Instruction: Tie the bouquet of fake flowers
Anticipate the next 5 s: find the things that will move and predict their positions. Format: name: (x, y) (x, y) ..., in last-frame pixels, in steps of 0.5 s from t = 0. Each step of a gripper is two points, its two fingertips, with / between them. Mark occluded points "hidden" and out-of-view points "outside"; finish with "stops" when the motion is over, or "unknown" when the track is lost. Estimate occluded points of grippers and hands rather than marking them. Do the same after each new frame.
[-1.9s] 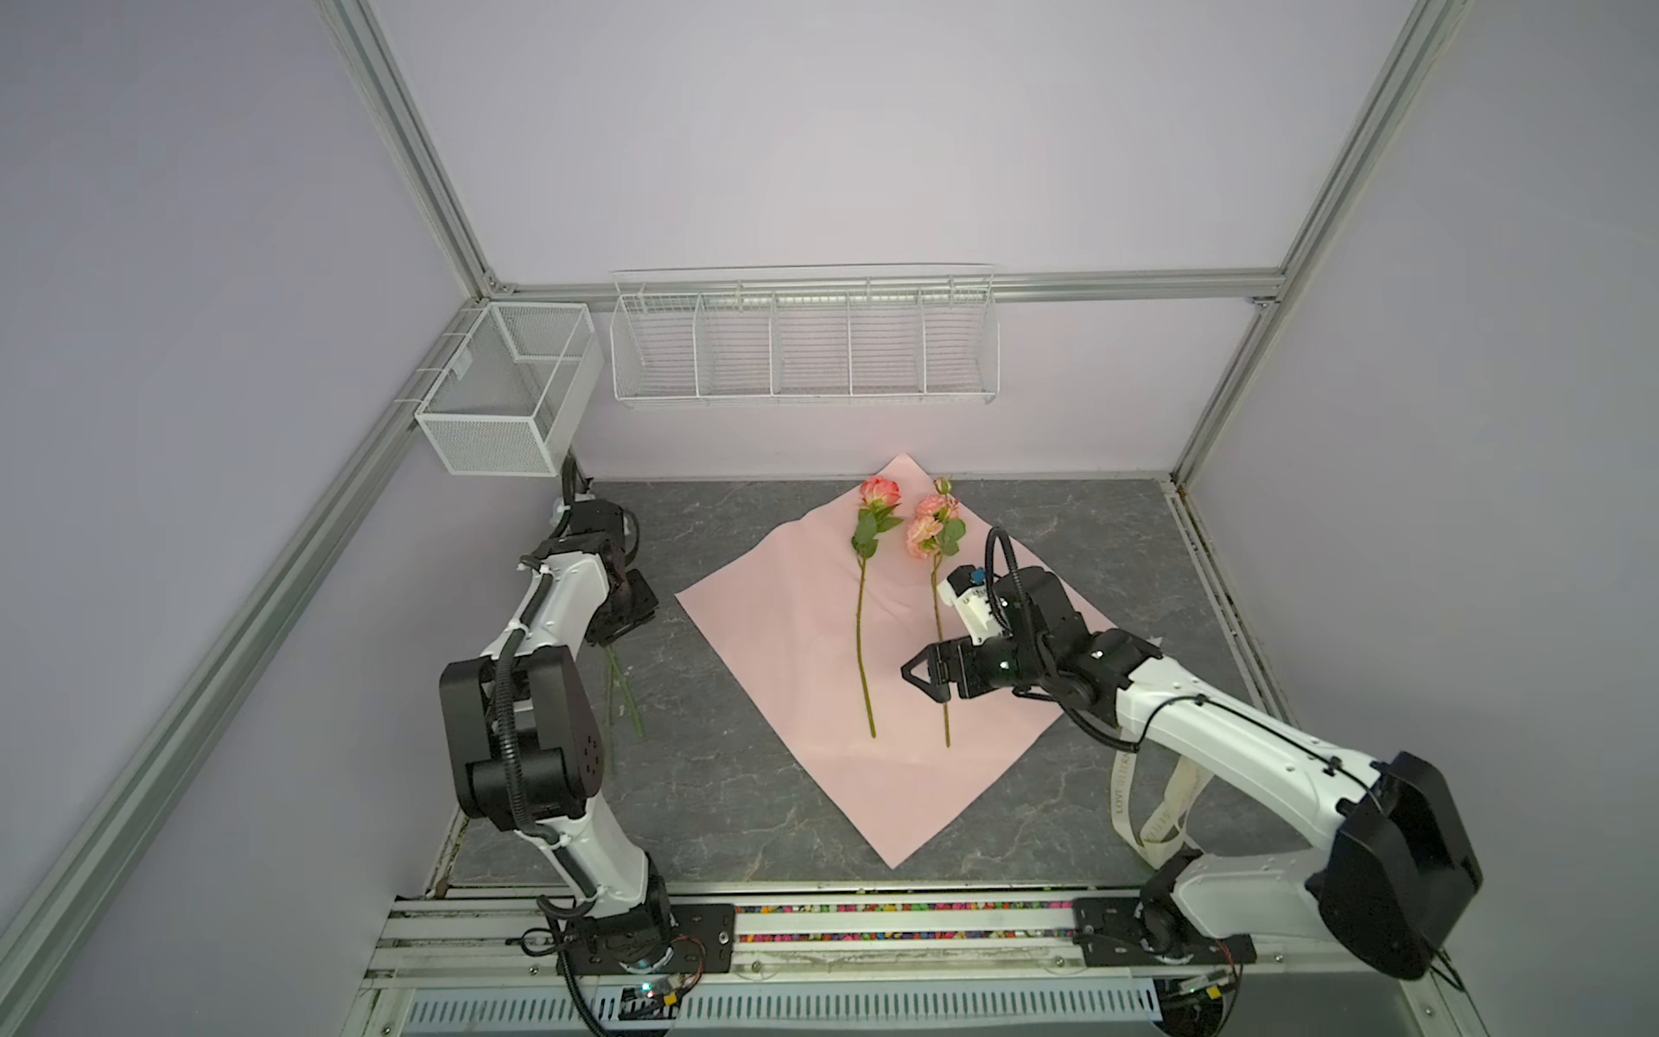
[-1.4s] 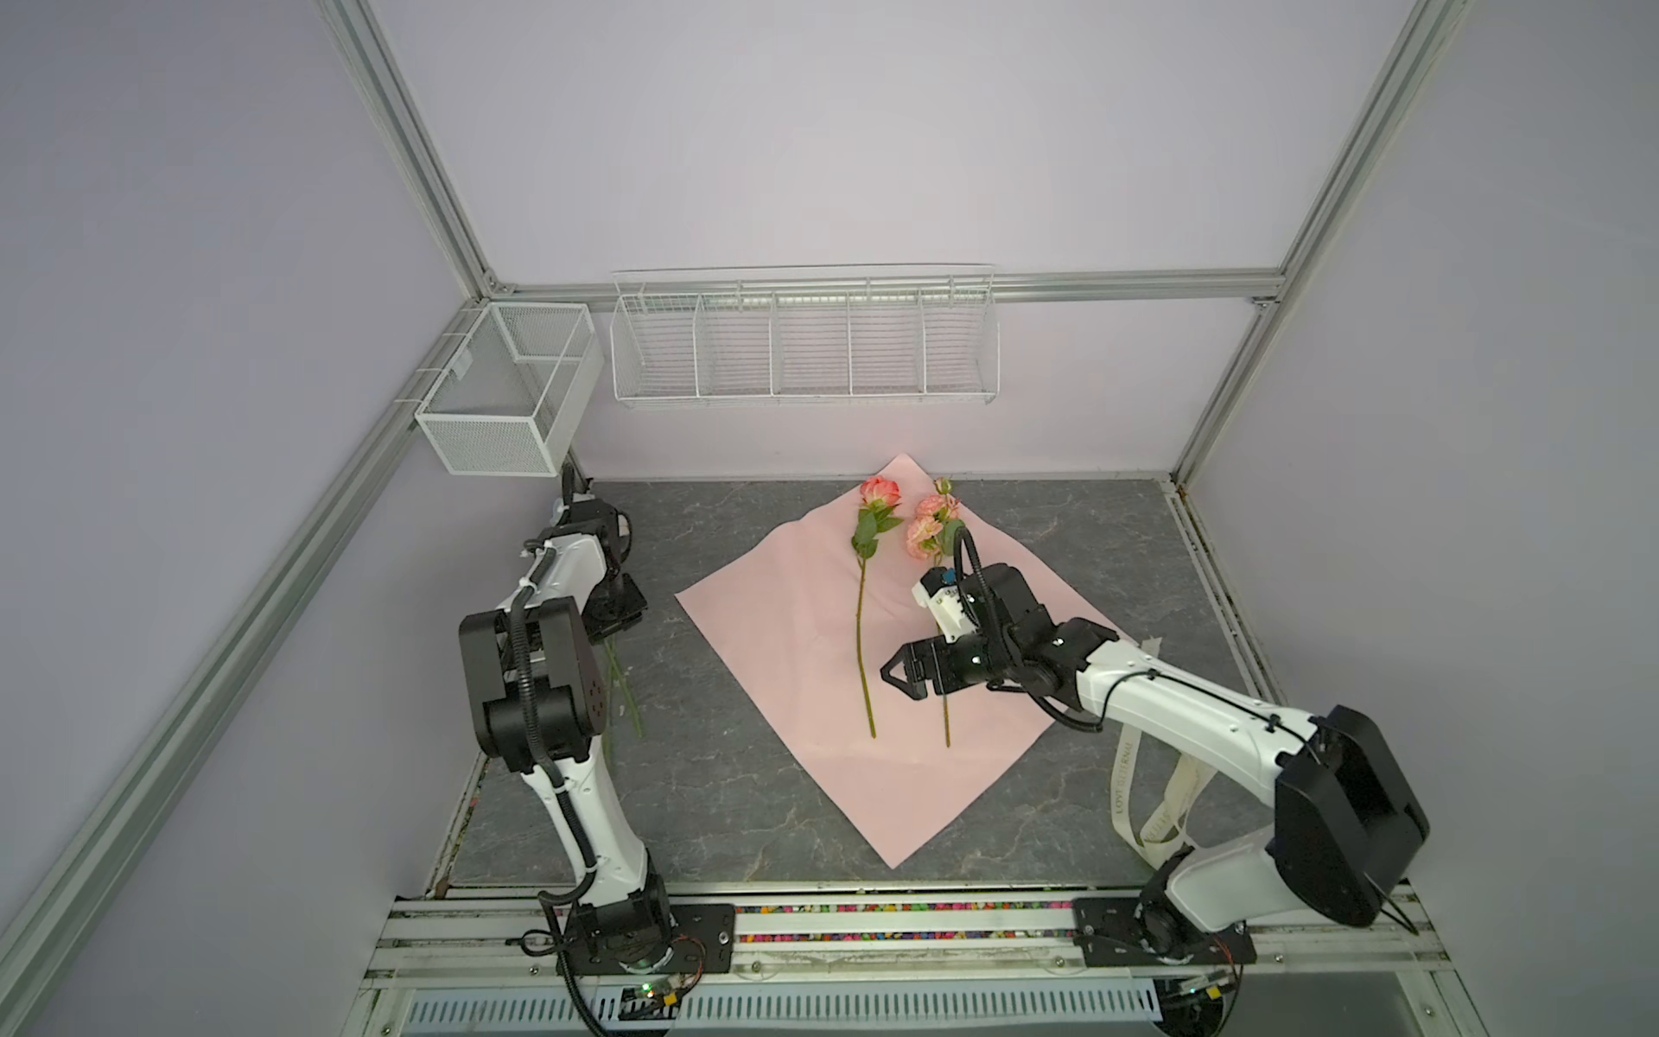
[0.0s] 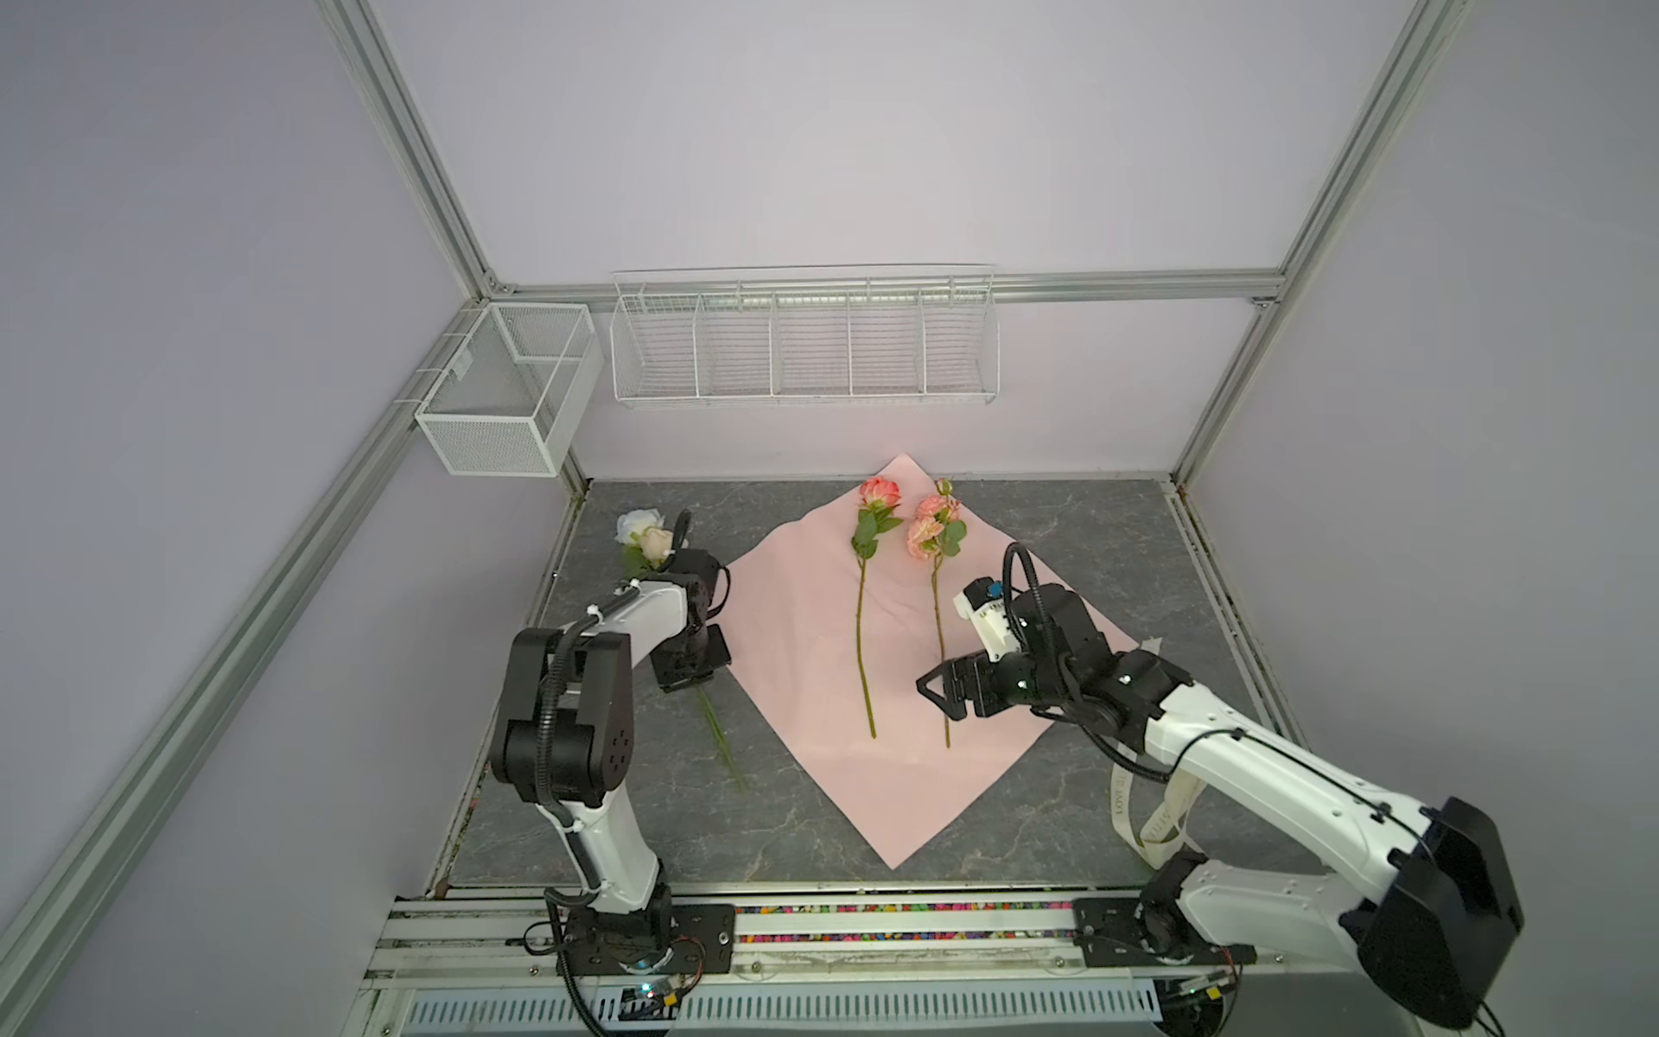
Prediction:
white fake rose: (677, 643) (686, 649) (692, 653) (692, 653) (692, 653) (682, 655) (668, 626) (804, 590) (866, 588) (881, 599) (897, 610)
cream fake rose: (684, 658) (692, 673) (697, 682) (702, 682) (702, 682) (702, 690) stops
left gripper: (689, 677)/(700, 671) (699, 688)/(711, 683) (695, 697)/(728, 687) (666, 666)/(704, 648) (671, 666)/(705, 650) (665, 662)/(683, 655) (664, 640)/(675, 635) (791, 591)/(801, 588) (825, 584)/(841, 580) (808, 595)/(832, 590) (791, 607)/(823, 600)
right gripper: (915, 684)/(954, 718) (926, 689)/(965, 725) (933, 692)/(972, 728) (928, 685)/(965, 721) (918, 677)/(952, 709) (918, 673)/(951, 706) (935, 662)/(966, 701) (971, 655)/(997, 694) (977, 655)/(1001, 692) (969, 656)/(995, 692) (961, 658)/(989, 692)

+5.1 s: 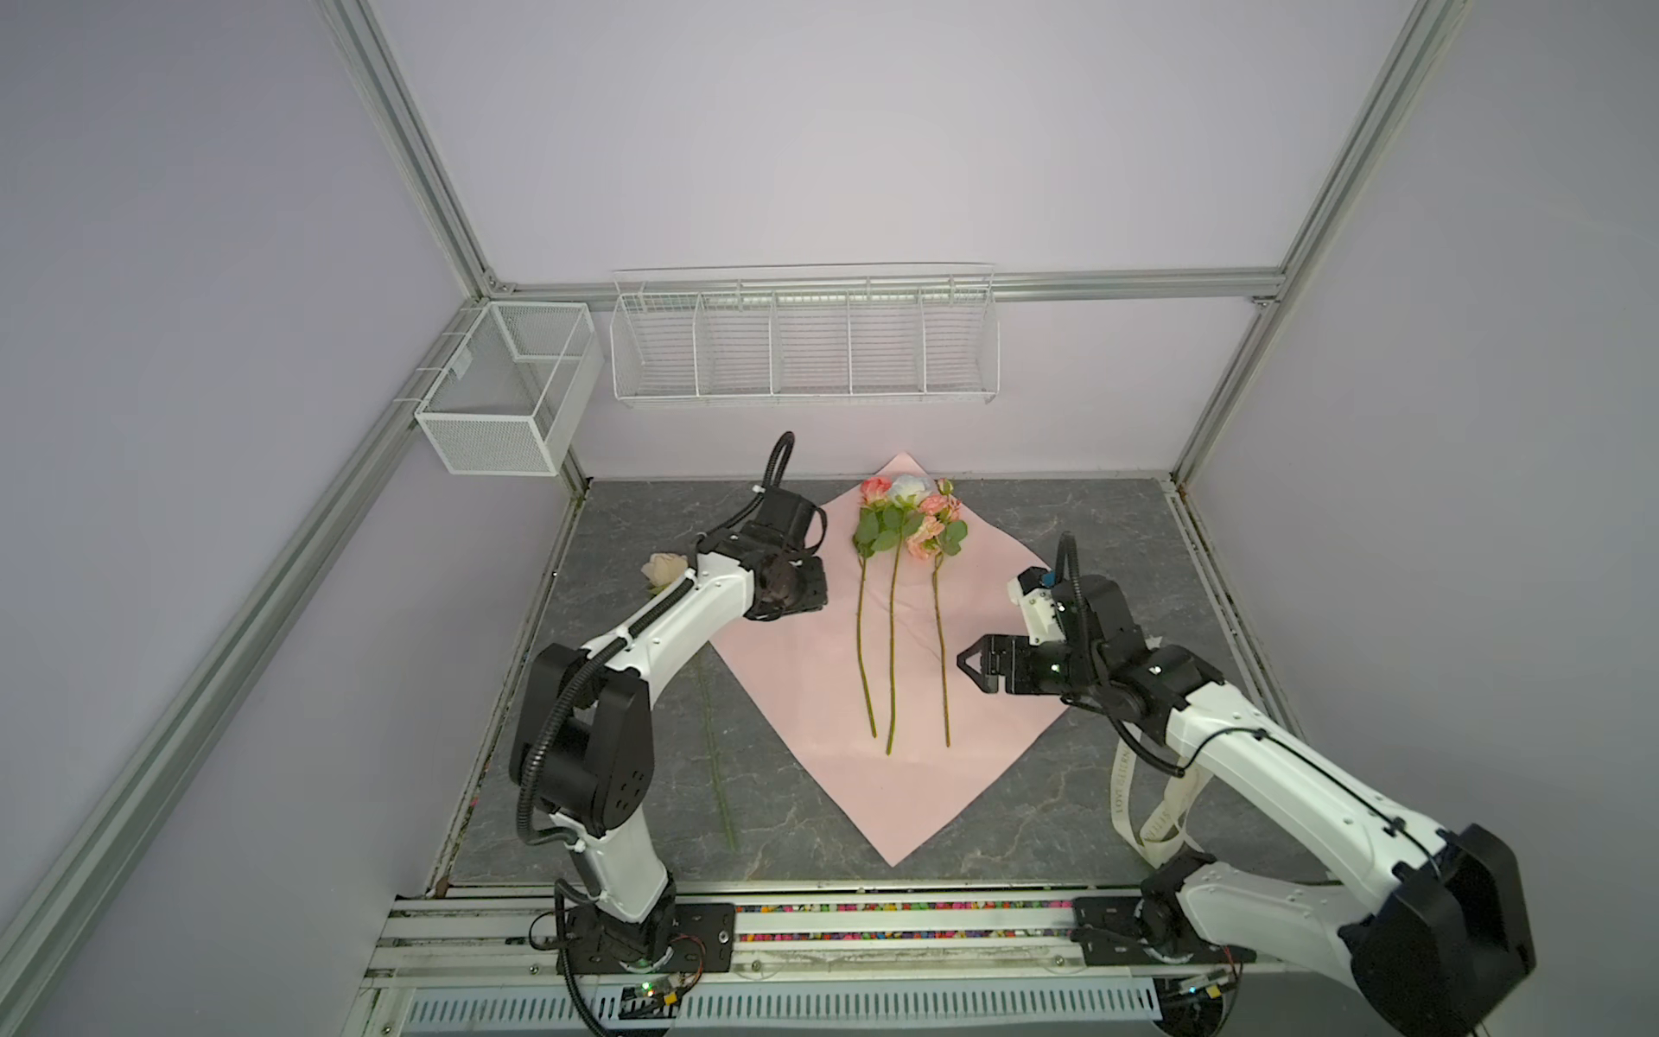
cream fake rose: (692, 695) (692, 695) (692, 695) (691, 693) (688, 683) (757, 625) (872, 607) (898, 607) stops
left gripper: (788, 609)/(822, 601) (681, 689)/(721, 671) (678, 682)/(710, 671) (684, 671)/(697, 666) (682, 655)/(693, 649) (759, 605)/(770, 602) (870, 583)/(881, 580) (898, 587)/(908, 584) (888, 595)/(912, 593) (875, 578)/(910, 573) (852, 631)/(881, 618)
right gripper: (959, 658)/(988, 692) (897, 673)/(934, 698) (890, 679)/(926, 703) (898, 677)/(931, 704) (914, 666)/(944, 695) (973, 649)/(993, 684) (992, 654)/(1010, 688) (991, 658)/(1009, 690) (988, 661)/(1006, 692) (990, 663)/(1010, 694) (964, 736)/(993, 767)

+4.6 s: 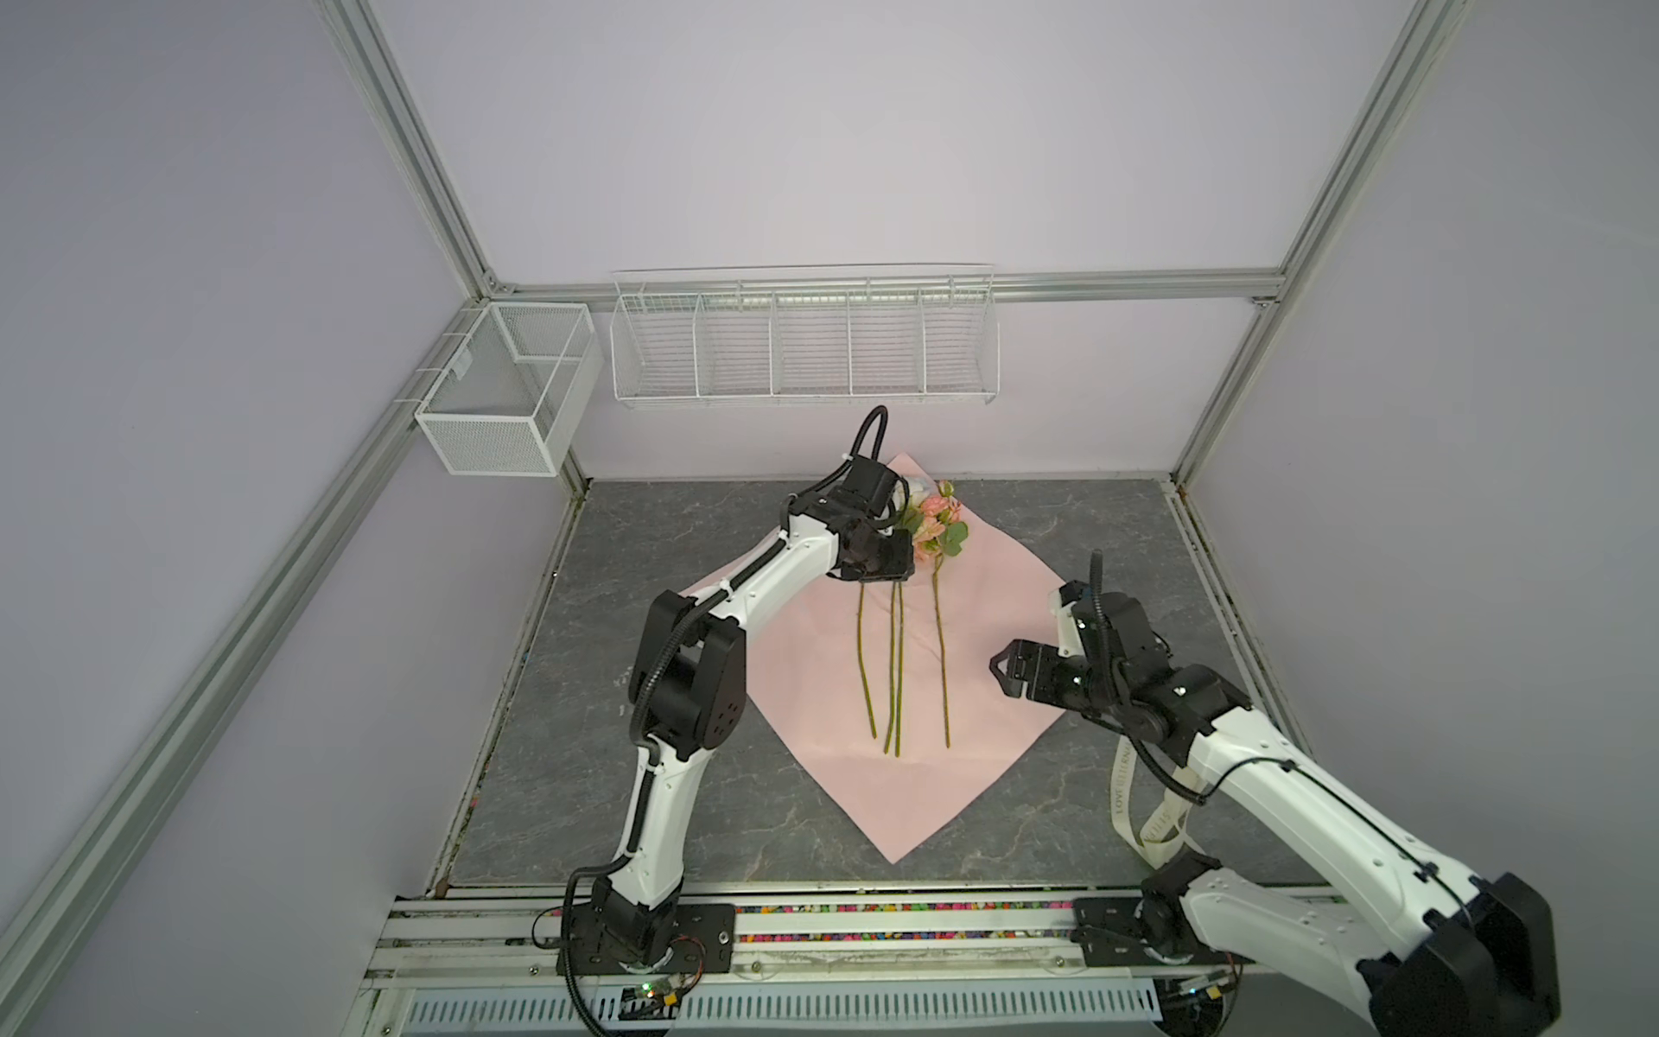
pink and purple wrapping paper: (902, 656) (902, 656) (902, 656) (902, 656) (904, 639) (905, 623) stops
left gripper: (874, 576)/(910, 570) (848, 640)/(876, 625) (823, 704)/(843, 680) (808, 751)/(823, 724) (802, 760)/(818, 734) (809, 750)/(824, 724) (818, 747)/(831, 725) (826, 748)/(836, 731) stops
right gripper: (990, 664)/(1011, 695) (960, 747)/(990, 778) (929, 830)/(969, 861) (899, 879)/(944, 915) (880, 836)/(919, 879) (888, 766)/(912, 806) (904, 750)/(922, 783) (922, 754)/(935, 780) (939, 758)/(948, 776) (952, 760)/(960, 775) (968, 760)/(975, 775)

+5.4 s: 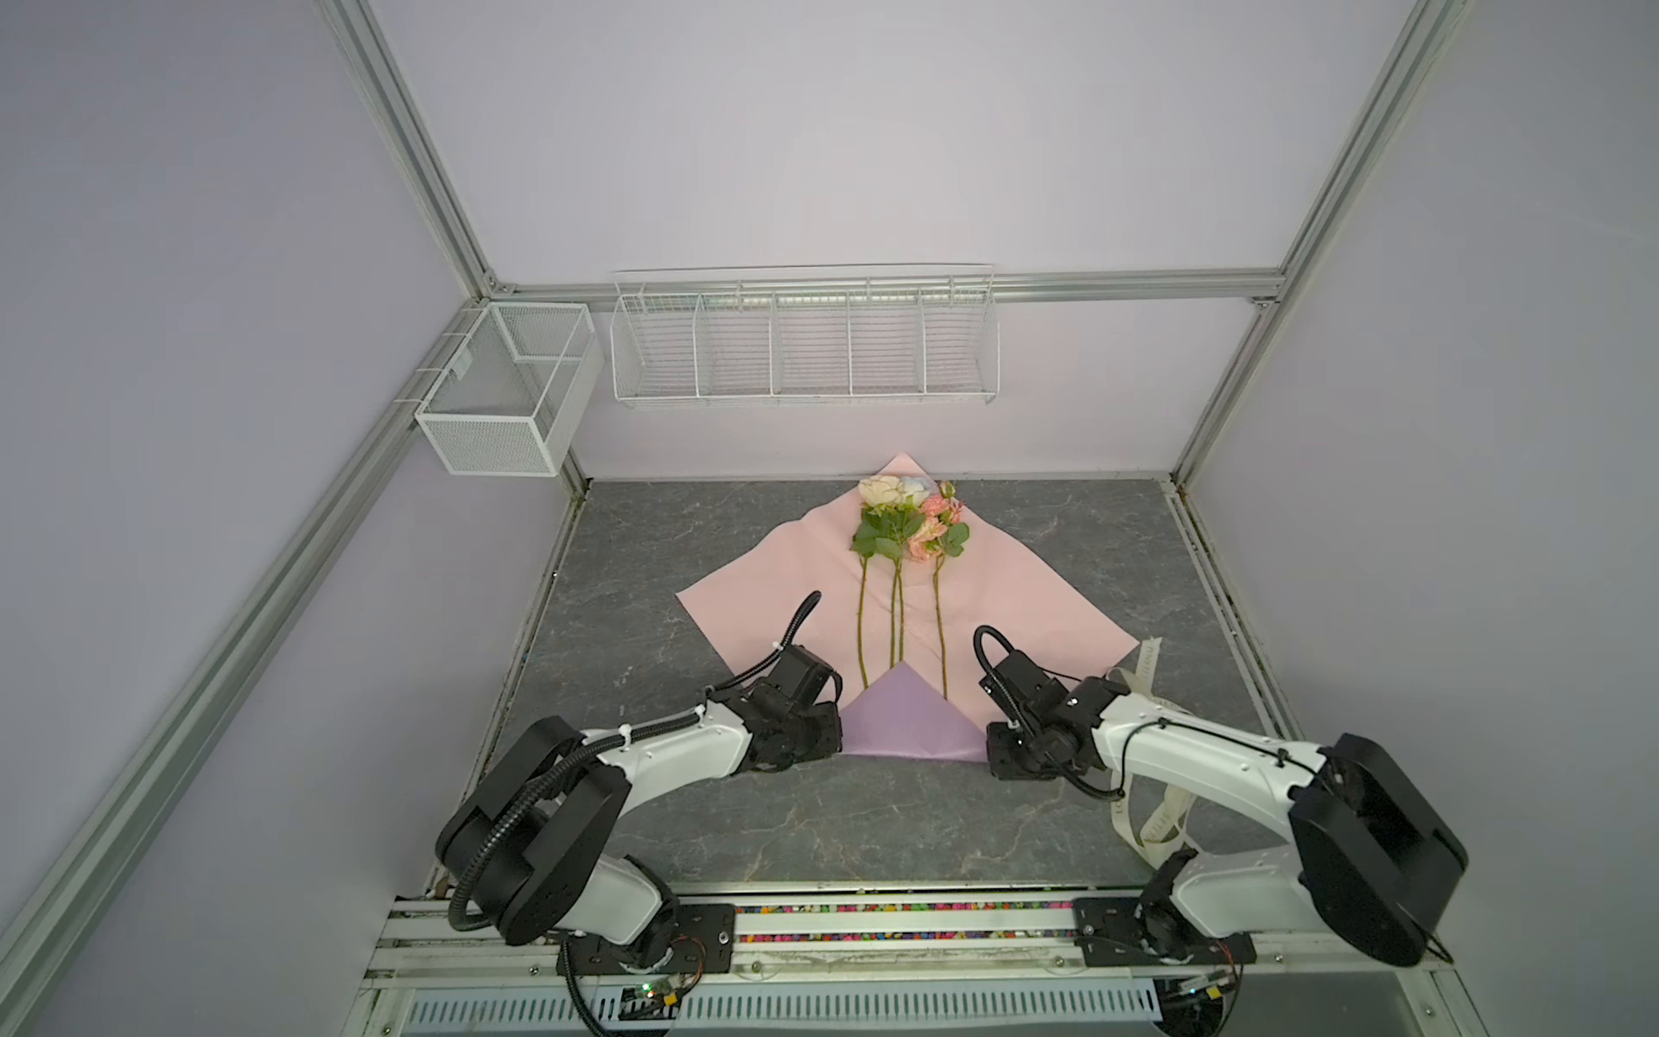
left gripper: (837, 749)/(842, 739) (837, 749)/(842, 739) (837, 749)/(842, 739) (822, 749)/(827, 736) (762, 708)/(770, 684) (738, 700)/(755, 677) (713, 668)/(734, 645) (720, 640)/(739, 614) (740, 650)/(762, 624) (752, 680)/(776, 652) (769, 675)/(782, 658)
right gripper: (990, 760)/(998, 775) (876, 723)/(889, 741) (863, 734)/(871, 744) stops

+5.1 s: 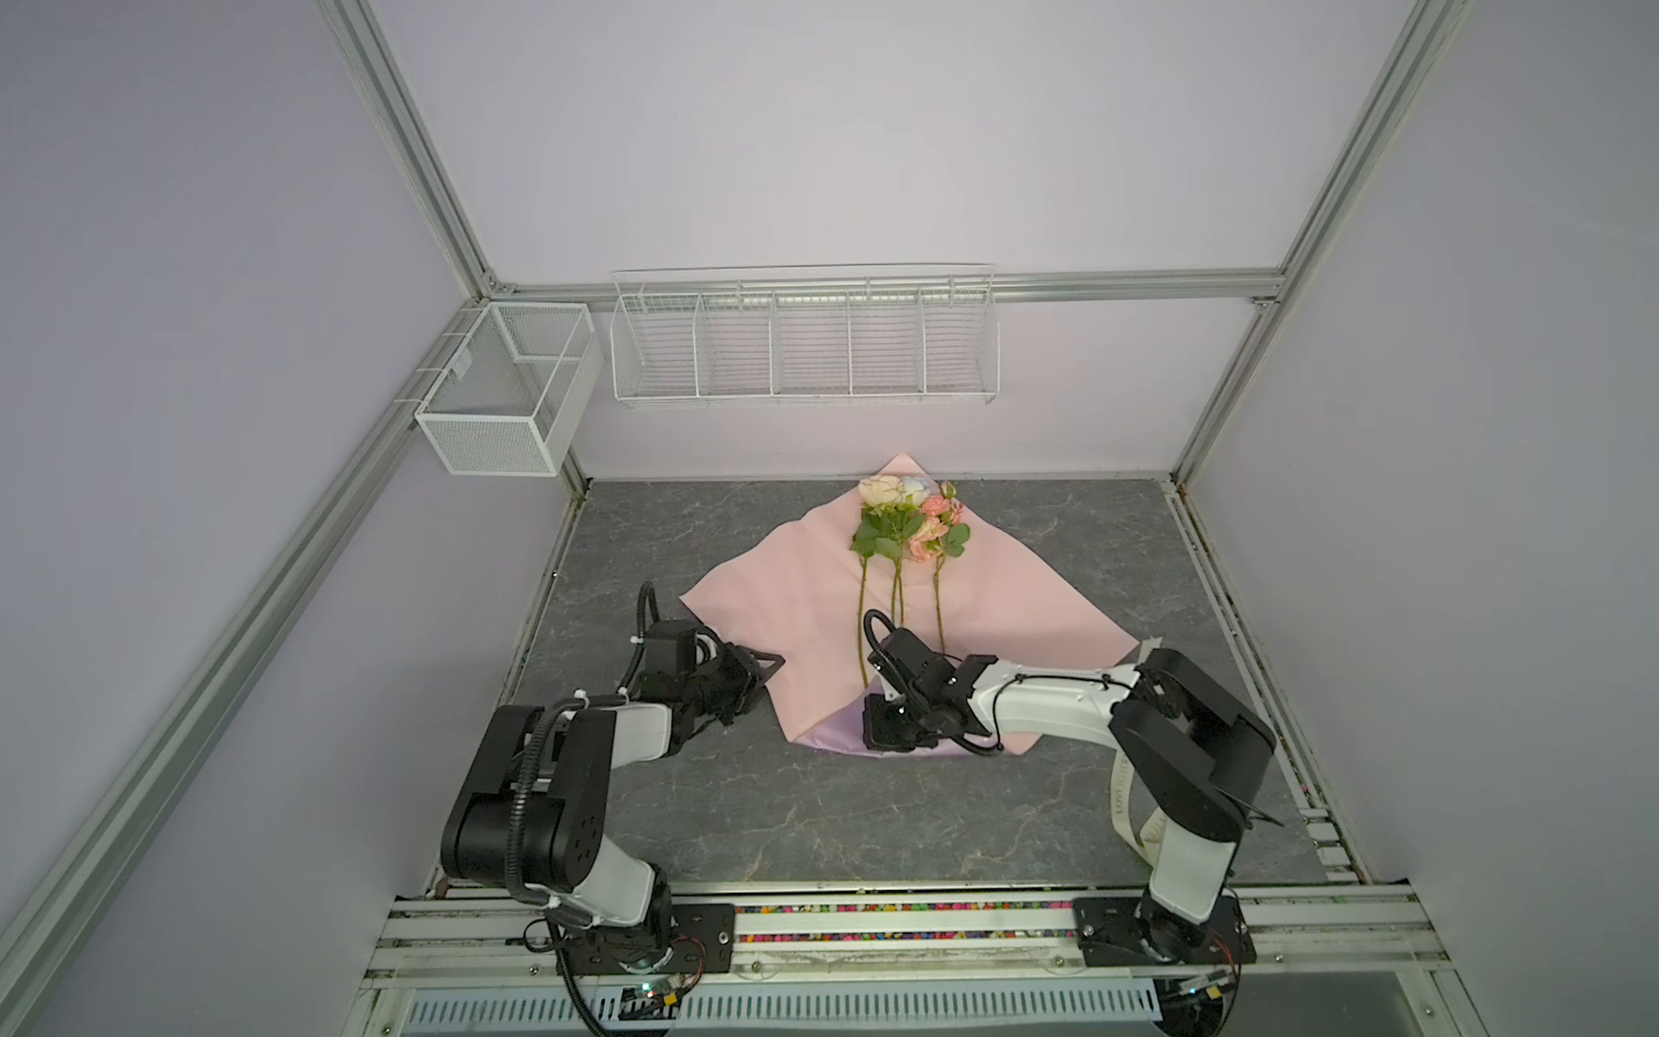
pink and purple wrapping paper: (907, 620) (920, 614) (920, 614) (944, 612) (957, 614) stops
left gripper: (772, 671)/(783, 658) (783, 666)/(788, 656) (784, 664)/(790, 656) (816, 653)/(823, 643) (851, 641)/(856, 630) (860, 645)/(865, 635) (863, 651)/(868, 640) (863, 648)/(871, 638) (855, 651)/(874, 625) (847, 693)/(859, 676) (858, 708)/(866, 697)
right gripper: (866, 739)/(871, 749) (866, 739)/(871, 749) (866, 738)/(871, 749) (866, 736)/(871, 747) (866, 736)/(871, 746) (862, 723)/(871, 736) (845, 695)/(866, 716) (861, 687)/(871, 703) (881, 695)/(892, 708) stops

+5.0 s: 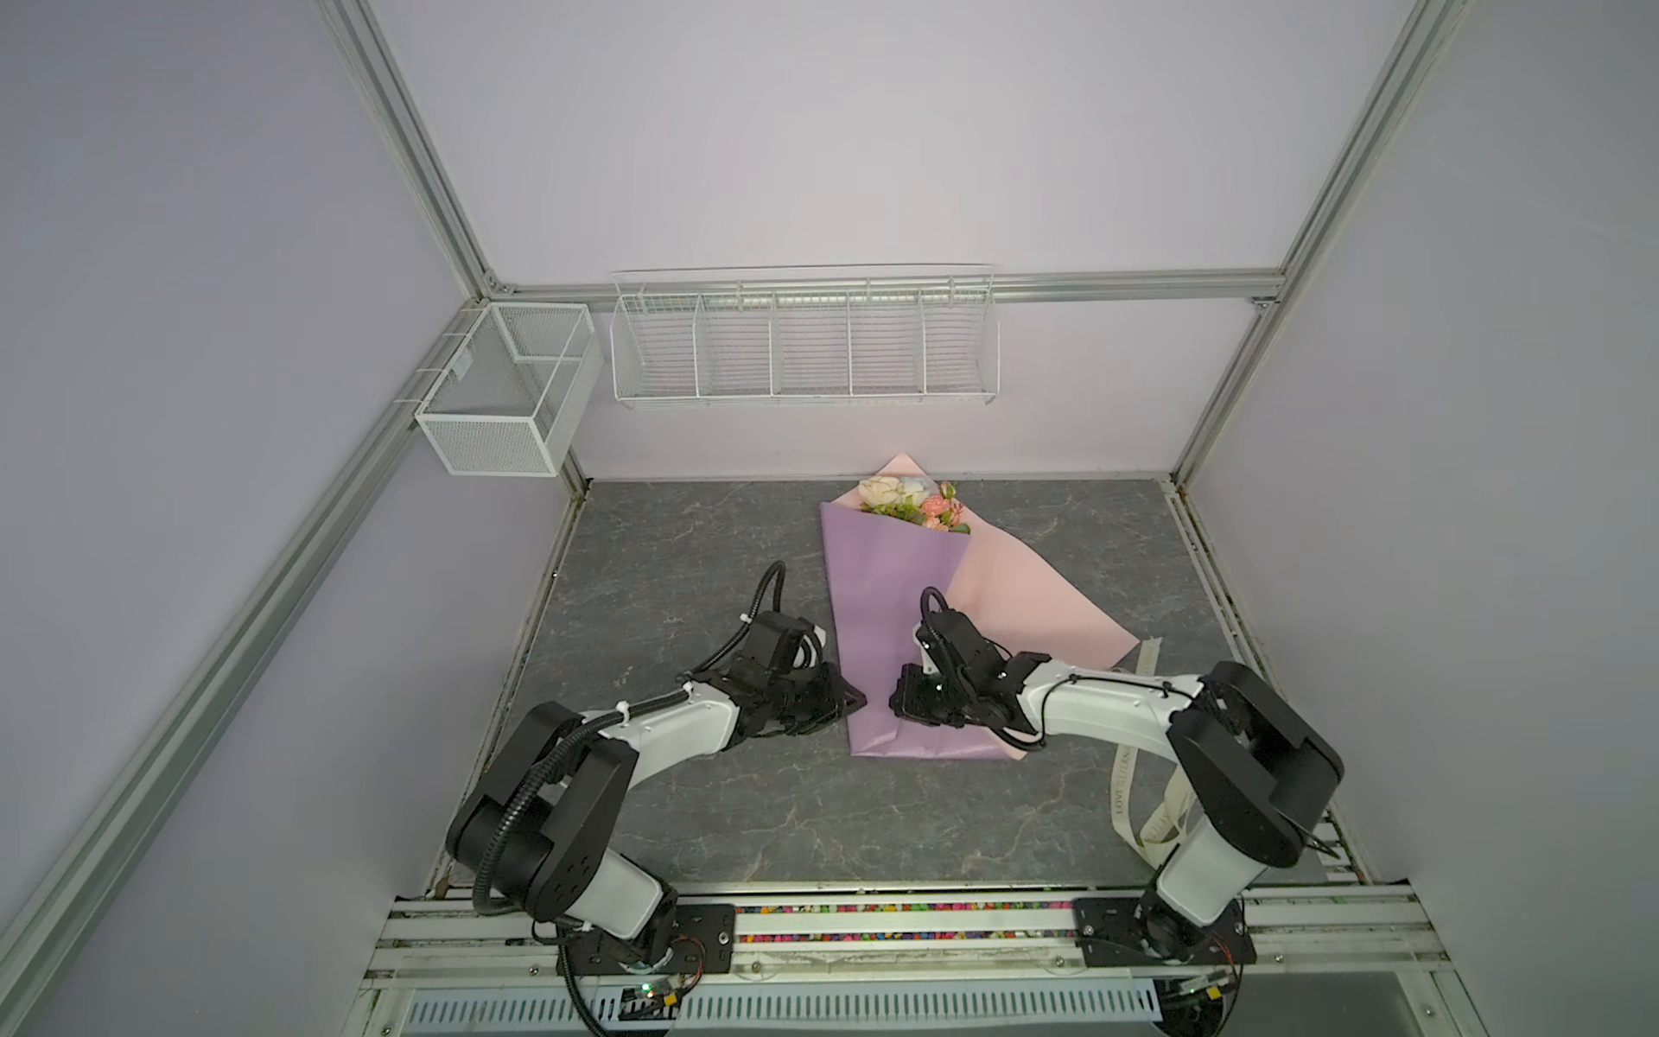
left gripper: (858, 708)/(866, 697) (866, 716)/(871, 706) (866, 719)/(871, 709) (866, 723)/(871, 712) (866, 720)/(872, 709) (864, 690)/(872, 680) (853, 625)/(861, 615) (844, 603)/(850, 594) (834, 570)/(839, 560) (820, 546)/(826, 536) (814, 531)/(822, 521)
right gripper: (889, 703)/(900, 716) (893, 706)/(901, 719) (888, 708)/(897, 722) (882, 710)/(893, 725) (876, 730)/(883, 740) stops

